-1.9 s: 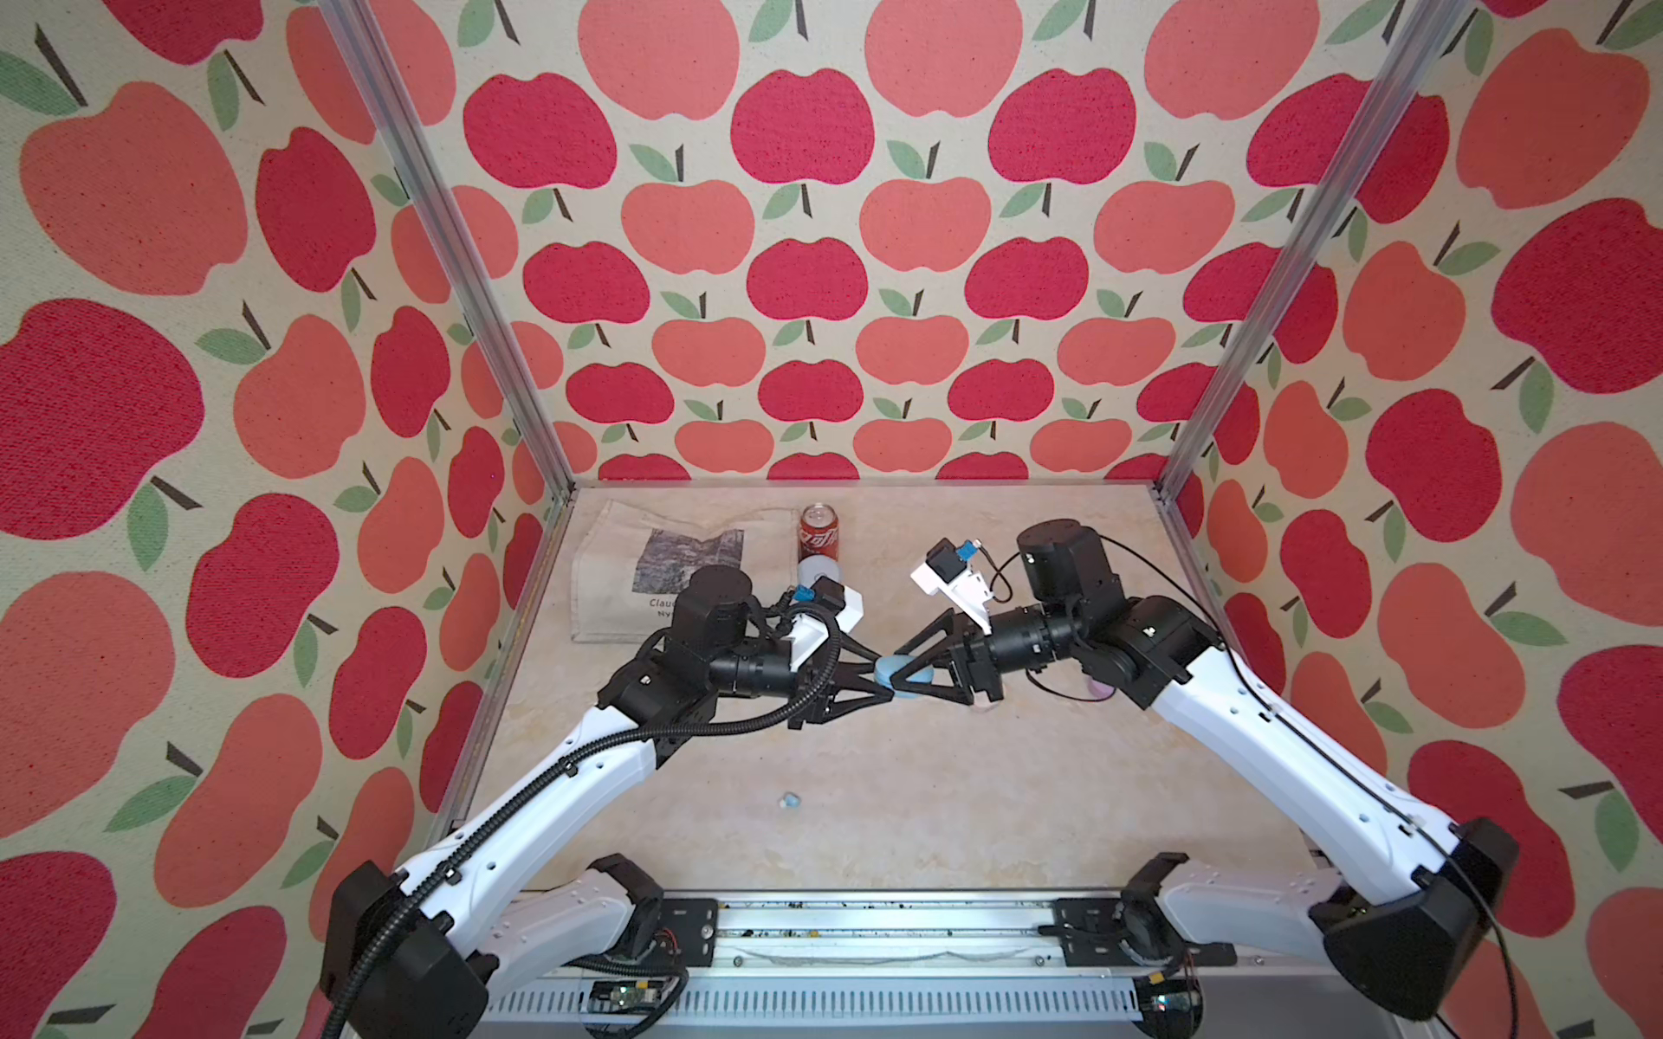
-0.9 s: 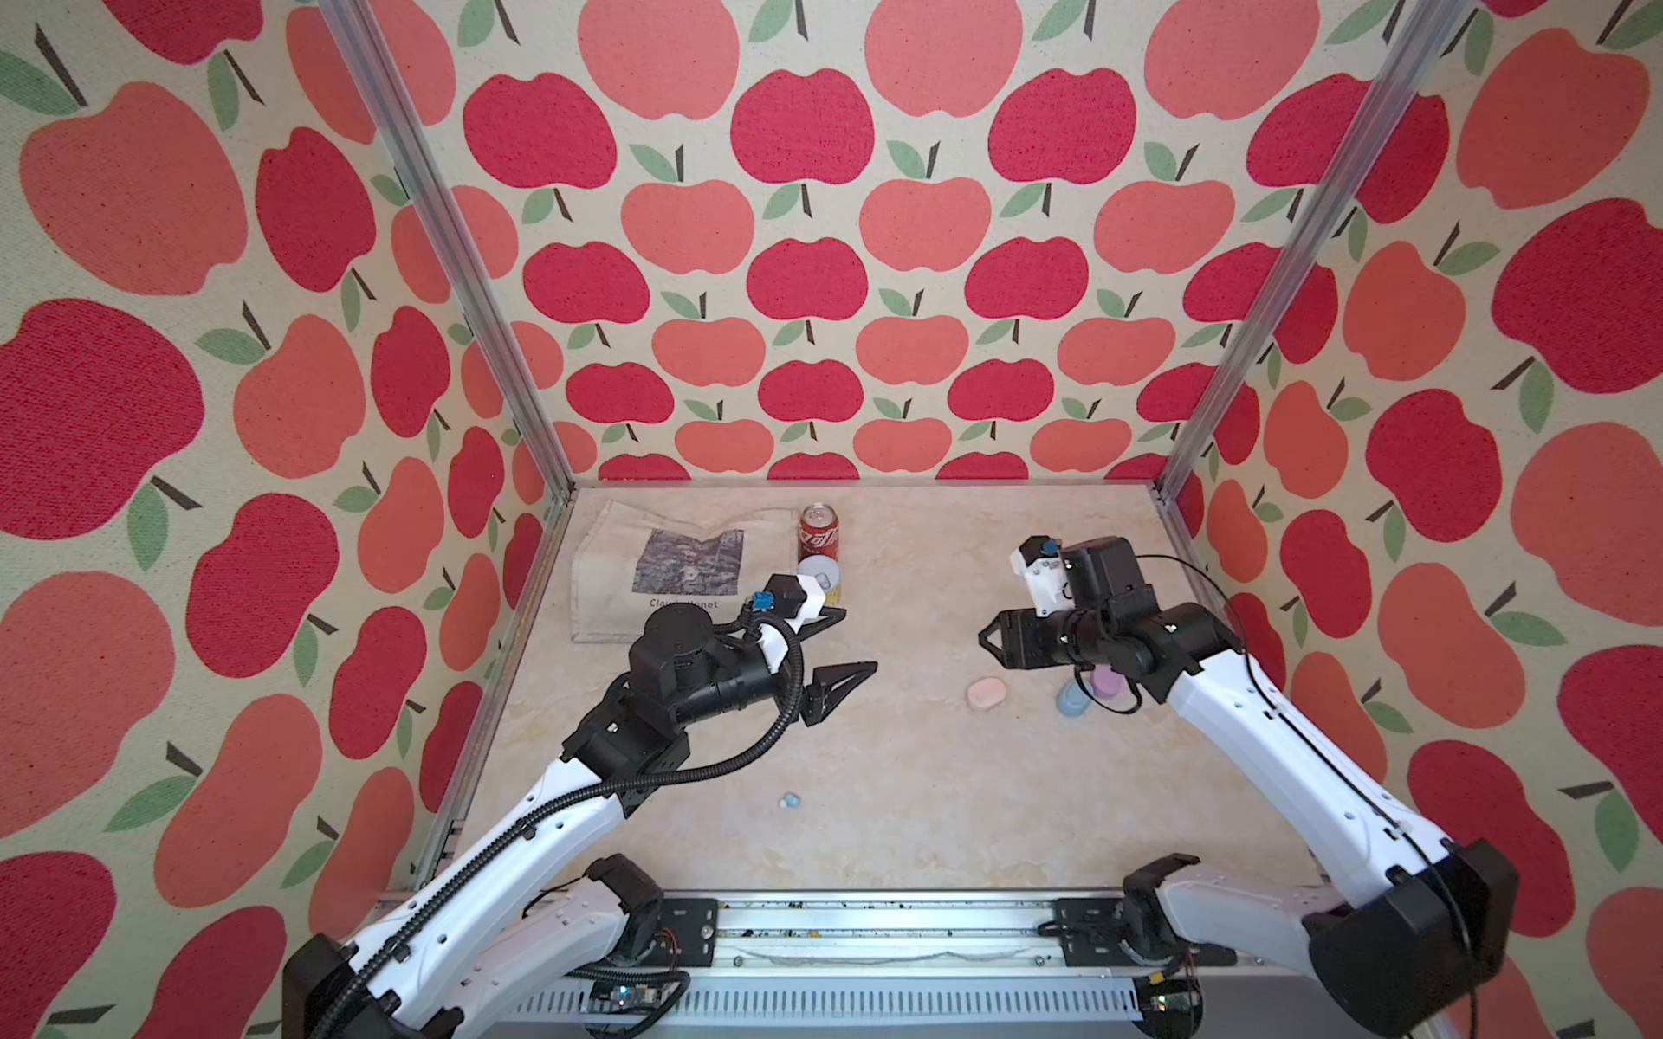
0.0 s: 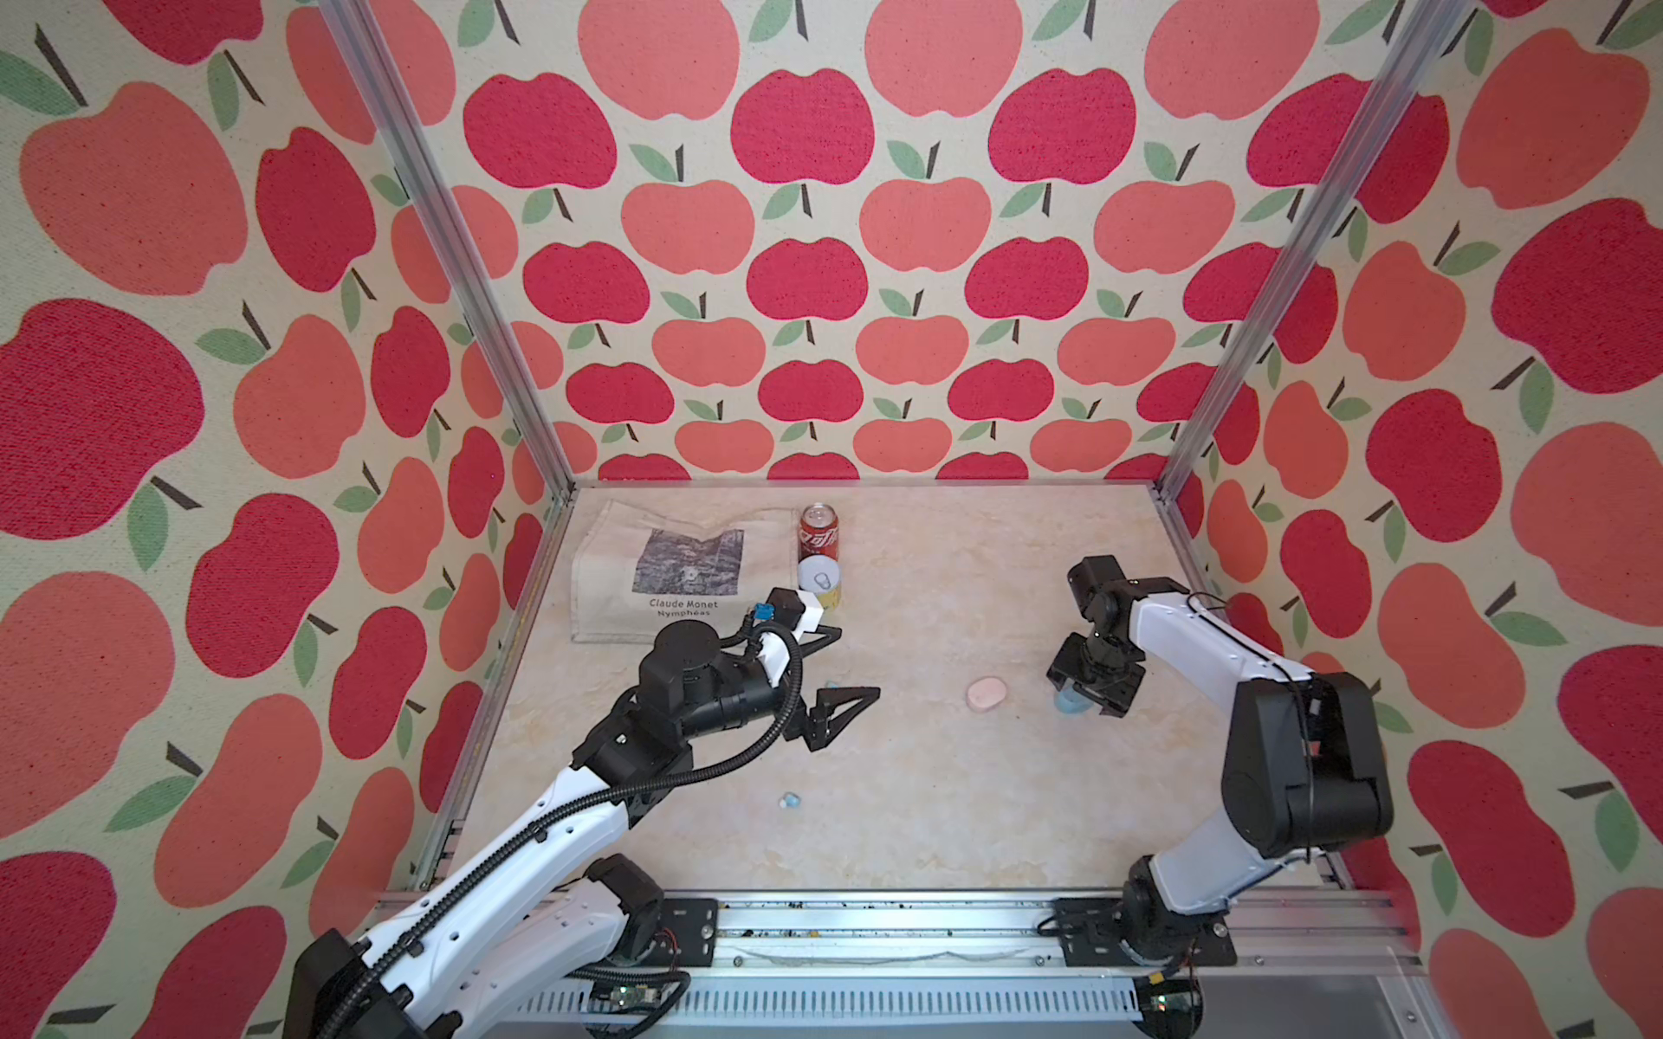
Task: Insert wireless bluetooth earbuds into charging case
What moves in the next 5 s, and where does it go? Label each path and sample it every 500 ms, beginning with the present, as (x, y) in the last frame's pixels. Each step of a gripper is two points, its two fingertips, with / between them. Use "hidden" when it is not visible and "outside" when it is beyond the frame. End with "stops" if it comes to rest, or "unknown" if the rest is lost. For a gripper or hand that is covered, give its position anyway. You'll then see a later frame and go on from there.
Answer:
light blue charging case: (1071, 699) (1071, 699) (1058, 684) (1017, 647) (941, 618) (929, 613) (928, 615) (925, 629) (924, 642) stops
robot's left gripper: (840, 634)/(877, 692) (841, 637)/(877, 695) (843, 644)/(878, 696) (851, 624)/(884, 649) (906, 631)/(945, 665) (915, 614)/(948, 641) (917, 610)/(935, 623) (907, 621)/(919, 644) (903, 626)/(907, 648) (920, 633)/(922, 656) (922, 629)/(925, 651)
robot's right gripper: (1062, 688)/(1102, 711) (1060, 686)/(1092, 710) (1064, 690)/(1086, 707) (1008, 614)/(1026, 630) (932, 598)/(943, 609) (911, 602)/(922, 612) (914, 592)/(924, 604) (975, 589)/(991, 620) (957, 618)/(972, 660) (941, 620)/(951, 656) (937, 625)/(942, 646)

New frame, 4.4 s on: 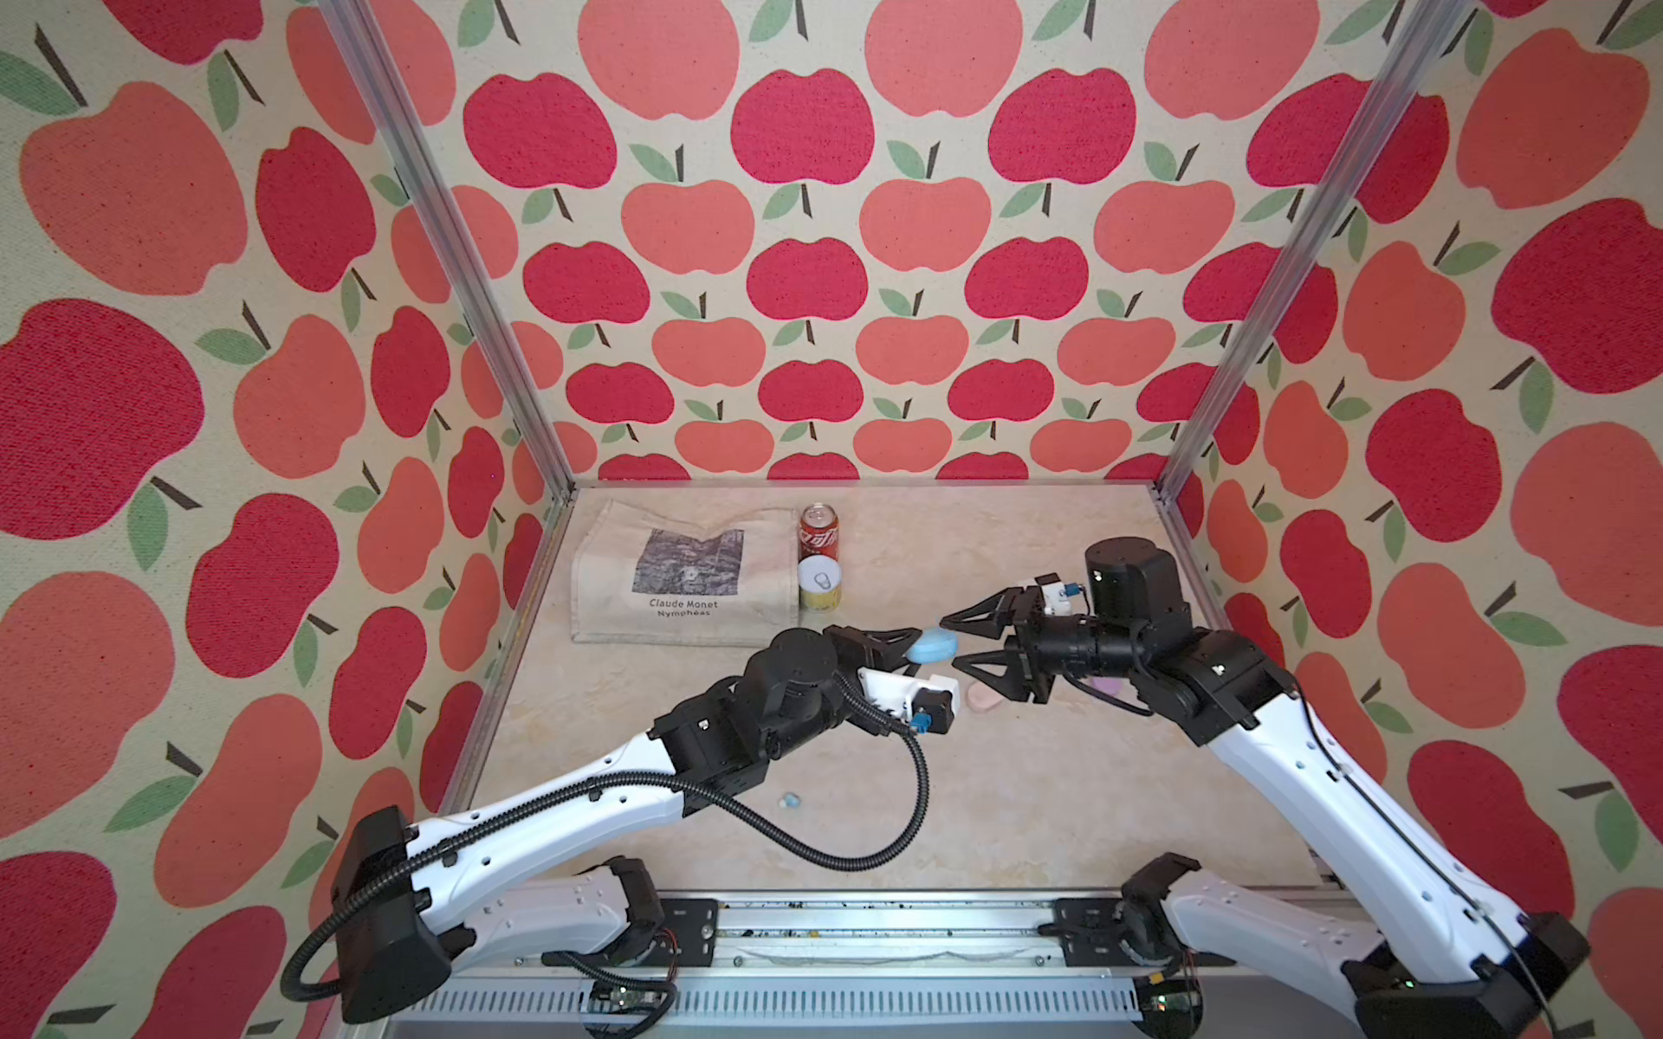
light blue charging case: (930, 647) (935, 642) (929, 622) (899, 579) (894, 578) (891, 582) (886, 587) (883, 587) (876, 592) (873, 614) (886, 631)
robot's left gripper: (917, 632)/(919, 654) (922, 630)/(925, 652) (887, 589)/(919, 660) (882, 604)/(907, 661) (888, 592)/(923, 652) (873, 573)/(909, 621) (878, 575)/(909, 616) (880, 577)/(903, 607) (867, 576)/(887, 604) (876, 613)/(883, 642) (888, 630)/(893, 658)
robot's right gripper: (942, 622)/(954, 661) (937, 627)/(942, 650) (939, 600)/(943, 618) (908, 564)/(909, 576) (902, 564)/(903, 575) (901, 569)/(901, 581) (895, 574)/(895, 586) (892, 573)/(891, 585) (918, 569)/(921, 589) (932, 656)/(938, 607) (907, 650)/(917, 602)

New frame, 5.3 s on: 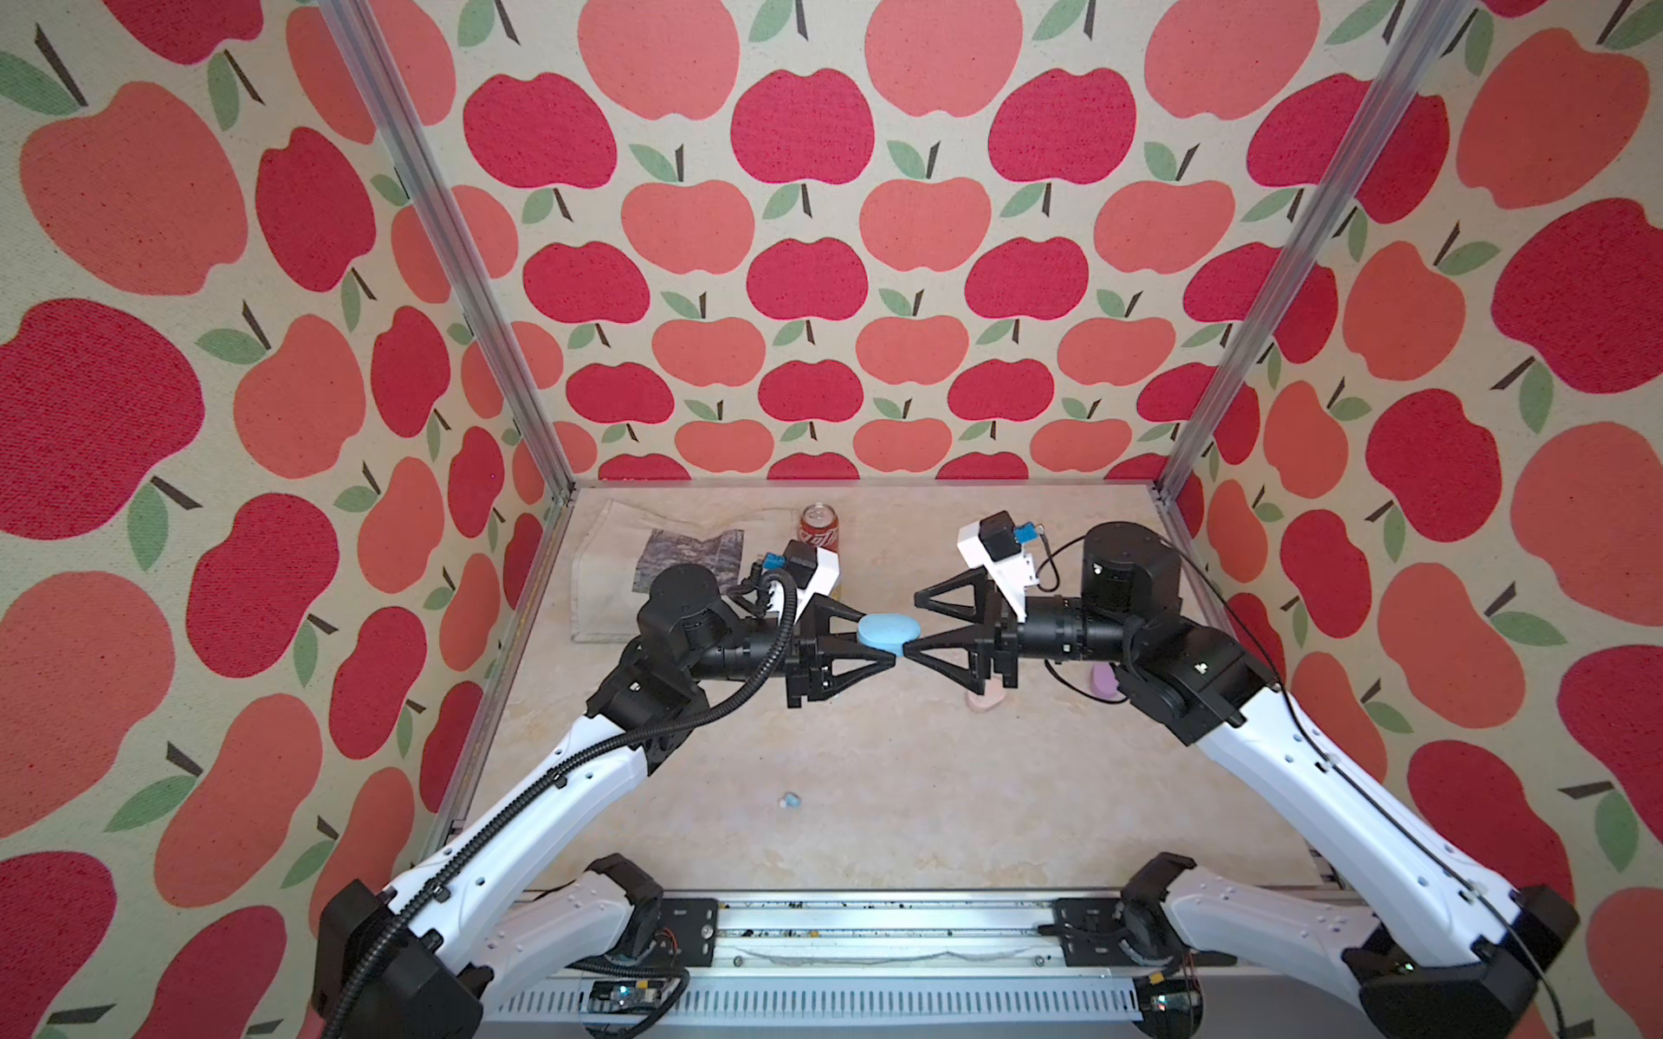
light blue charging case: (889, 631) (890, 632) (894, 634) (899, 627) (906, 624) (903, 634) (895, 638) (825, 633) (765, 654) stops
robot's left gripper: (889, 630)/(893, 659) (892, 636)/(897, 662) (896, 643)/(901, 670) (898, 636)/(903, 663) (888, 613)/(901, 664) (857, 567)/(882, 624) (888, 607)/(892, 618) (796, 602)/(802, 607) (742, 635)/(749, 639) stops
robot's right gripper: (905, 647)/(916, 601) (900, 627)/(915, 586) (903, 610)/(914, 582) (905, 617)/(909, 602) (913, 610)/(914, 606) (914, 618)/(915, 613) (902, 624)/(904, 619) (897, 601)/(920, 580) (844, 667)/(864, 651) (825, 686)/(841, 671) (826, 690)/(836, 680)

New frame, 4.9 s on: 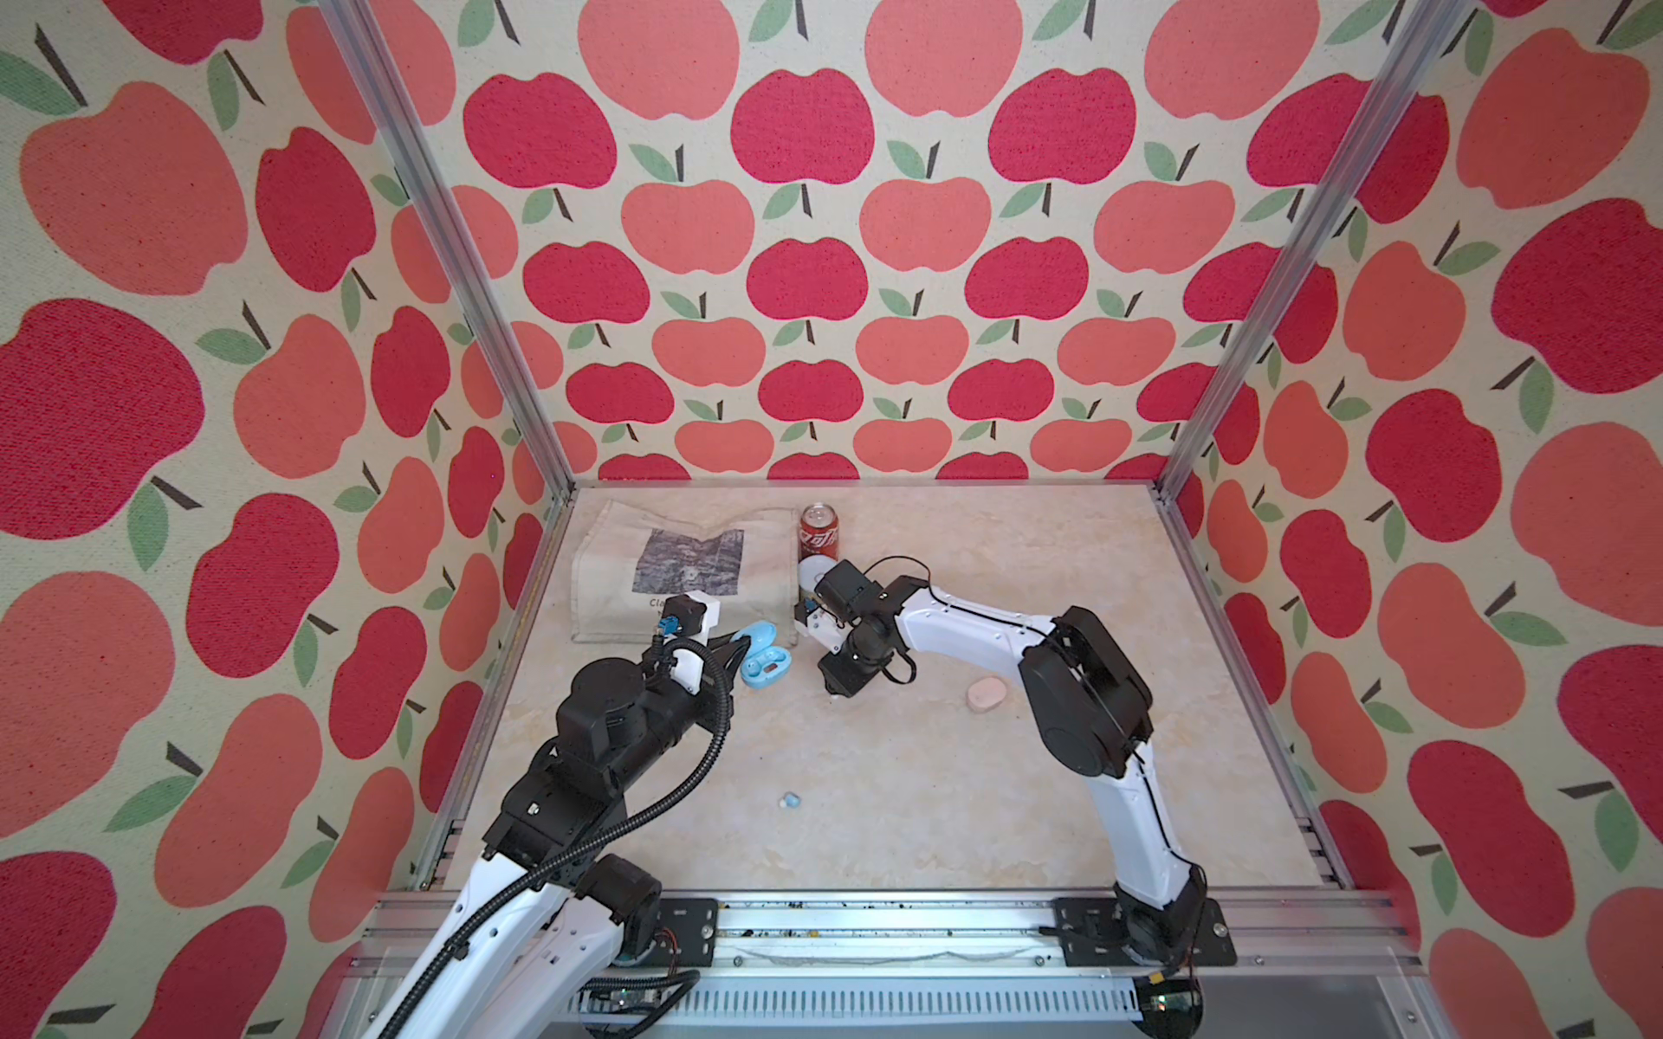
light blue charging case: (764, 655) (764, 655) (772, 649) (790, 618) (798, 608) (797, 605) (795, 605) (795, 605) (774, 598) (708, 606) (701, 622)
light blue earbud: (834, 688) (831, 690) (837, 665) hidden hidden hidden hidden hidden hidden (705, 624) (697, 641)
robot's left gripper: (741, 636)/(748, 640) (741, 636)/(747, 639) (749, 632)/(756, 635) (767, 607)/(773, 609) (787, 597)/(792, 600) (788, 588)/(794, 590) (786, 586)/(792, 588) (785, 585)/(792, 588) (768, 578)/(774, 581) (674, 605)/(681, 606) (665, 629)/(672, 630)
robot's right gripper: (829, 690)/(840, 680) (824, 690)/(830, 684) (832, 658)/(838, 653) (857, 594)/(864, 591) (816, 589)/(824, 586) (799, 597)/(806, 594) (796, 604)/(804, 601) (792, 607)/(804, 602) (802, 592)/(819, 585) (830, 758)/(837, 736) (799, 826)/(797, 791)

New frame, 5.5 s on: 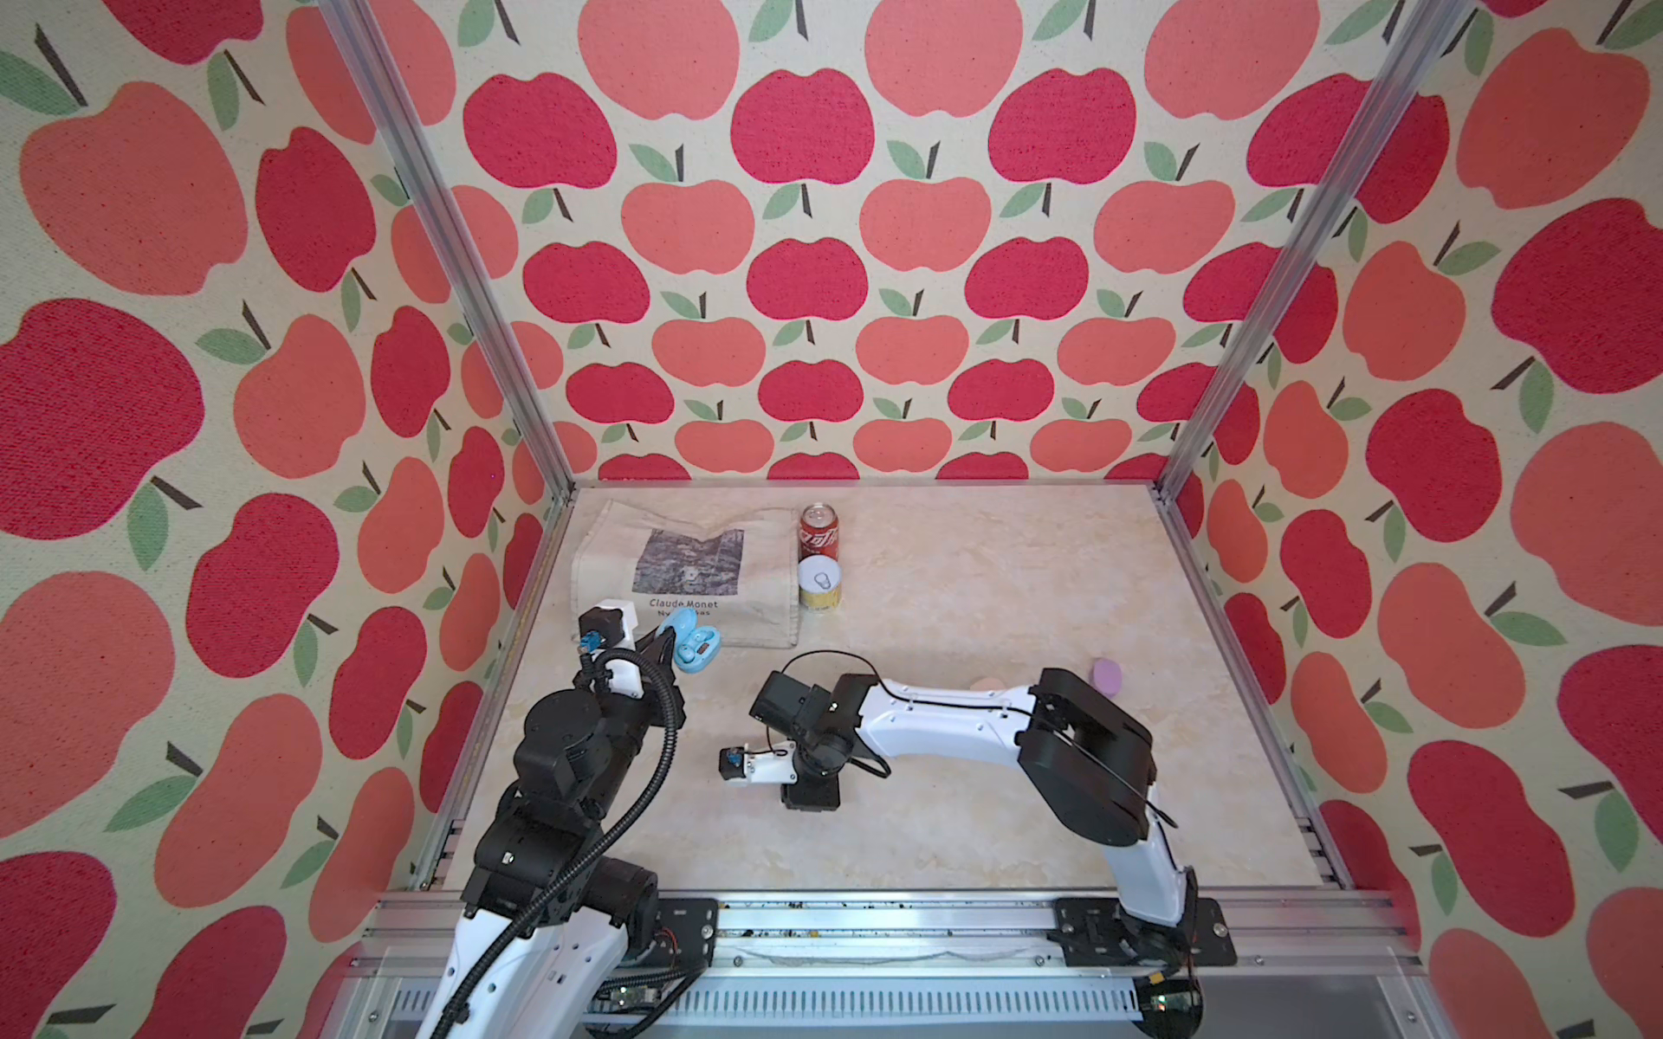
light blue charging case: (694, 639) (694, 636) (700, 628) (702, 622) (710, 621) (747, 636) (754, 644) (754, 644) (751, 639) (759, 639) (813, 648)
light blue earbud: (689, 657) (689, 655) (695, 646) (698, 640) (707, 639) (742, 654) (748, 662) (748, 662) (746, 657) (754, 657) (805, 664)
light blue earbud: hidden hidden hidden (865, 751) (865, 751) (865, 751) (865, 751) (865, 751) (865, 751) (865, 743) (878, 643)
robot's left gripper: (664, 630)/(671, 631) (665, 628)/(672, 629) (674, 618)/(681, 618) (674, 613)/(681, 614) (678, 608)/(685, 609) (728, 625)/(734, 627) (733, 627)/(738, 630) (733, 628)/(739, 630) (730, 620)/(736, 623) (738, 619)/(744, 623) (805, 629)/(809, 634)
robot's right gripper: (792, 807)/(791, 787) (819, 795)/(818, 785) (869, 764)/(864, 746) (883, 738)/(881, 707) (859, 681)/(884, 668) (850, 709)/(877, 711) (843, 731)/(871, 731) (845, 746)/(873, 745) (855, 749)/(870, 749) (858, 736)/(866, 736) (880, 607)/(885, 608)

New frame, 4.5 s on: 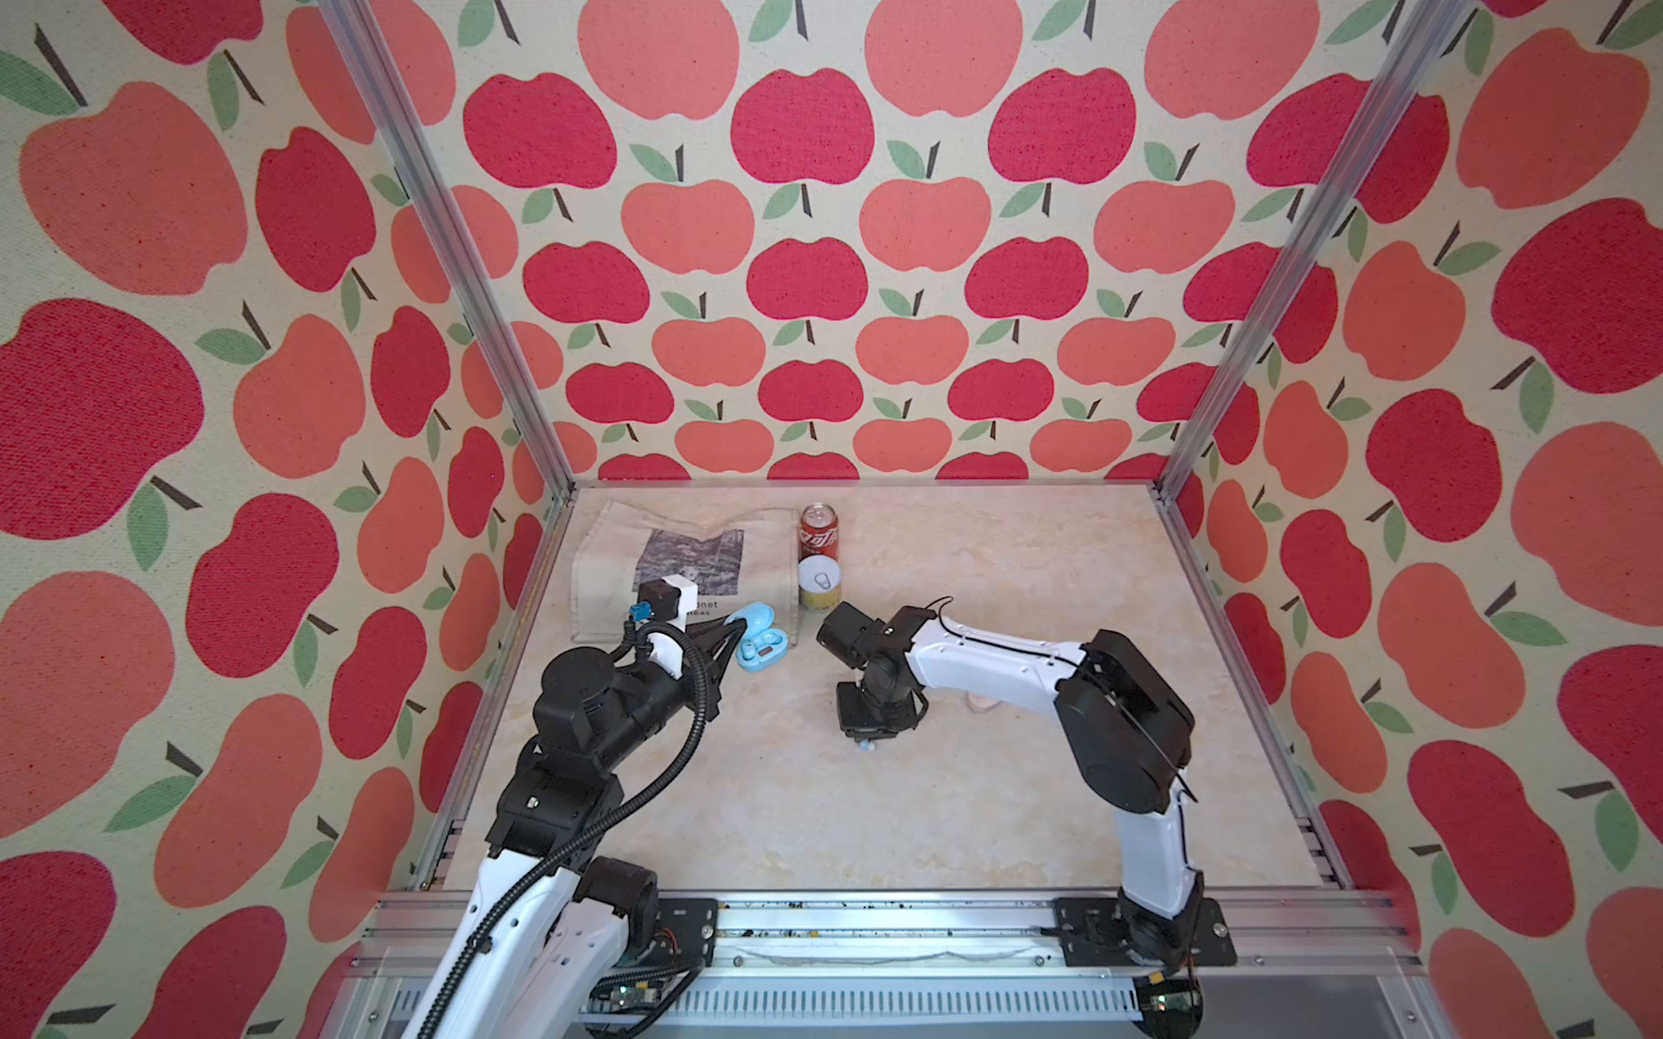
light blue charging case: (759, 639) (813, 648) (842, 637) (849, 632) (854, 629) (879, 642) (920, 684) (960, 732) stops
light blue earbud: (754, 657) (805, 664) (832, 652) (839, 647) (843, 645) (868, 656) (911, 696) (954, 742) stops
light blue earbud: (865, 743) (878, 643) (862, 634) (860, 638) (864, 639) (891, 654) (932, 693) (971, 734) stops
robot's left gripper: (738, 619)/(744, 623) (805, 629)/(809, 634) (834, 611)/(838, 616) (839, 605)/(843, 611) (843, 605)/(846, 611) (861, 612)/(864, 618) (930, 670)/(933, 676) (967, 706)/(970, 712) (967, 714)/(970, 721) (968, 709)/(981, 736) (869, 609)/(917, 674)
robot's right gripper: (858, 736)/(866, 736) (880, 607)/(885, 608) (852, 624)/(856, 625) (853, 626)/(857, 626) (856, 622)/(871, 621) (907, 555)/(928, 556) (983, 608)/(1012, 618) (1014, 634)/(1044, 647) (1013, 635)/(1043, 648) (1014, 637)/(1046, 650) (974, 676)/(1010, 674)

